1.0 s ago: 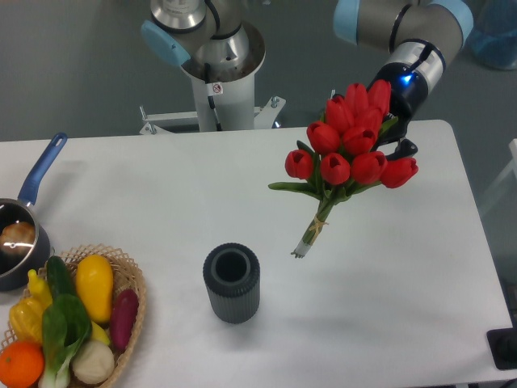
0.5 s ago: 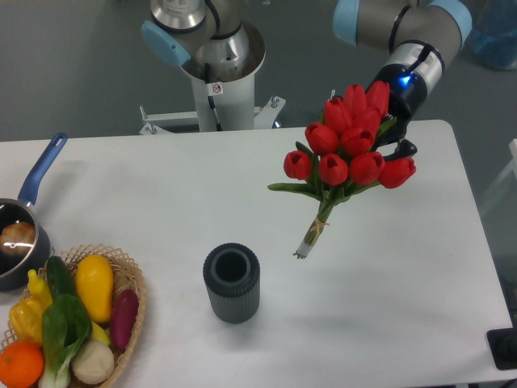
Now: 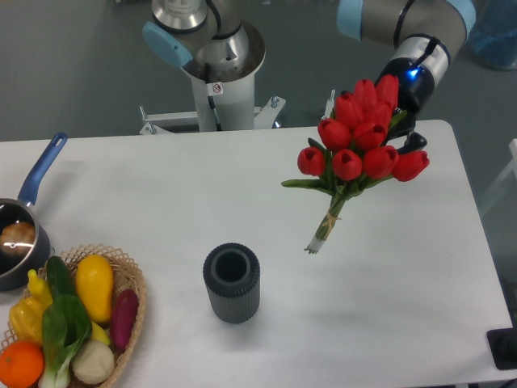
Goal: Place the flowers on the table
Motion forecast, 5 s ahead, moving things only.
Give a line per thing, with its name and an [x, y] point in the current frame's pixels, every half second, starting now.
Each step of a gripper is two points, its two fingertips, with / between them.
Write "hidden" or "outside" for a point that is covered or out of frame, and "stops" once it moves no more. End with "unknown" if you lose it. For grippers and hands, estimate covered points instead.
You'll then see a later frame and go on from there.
red tulip bouquet: [358, 150] [369, 154] [380, 158] [392, 160] [376, 179] [368, 189] [359, 199] [351, 209] [347, 216] [357, 234] [355, 233]
gripper: [359, 177]/[340, 165] [369, 178]/[349, 168] [394, 173]/[374, 167] [412, 161]/[392, 158] [398, 170]/[380, 166] [380, 192]/[364, 185] [378, 194]/[363, 188] [374, 193]/[360, 186] [371, 196]/[357, 189] [371, 203]/[356, 195] [396, 208]/[358, 187]

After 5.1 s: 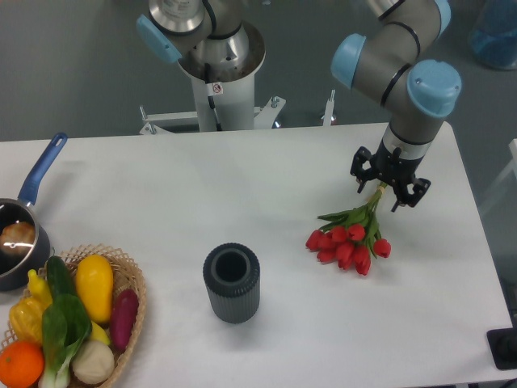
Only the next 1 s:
gripper: [400, 208]/[360, 187] [407, 205]/[363, 185] [413, 204]/[366, 183]

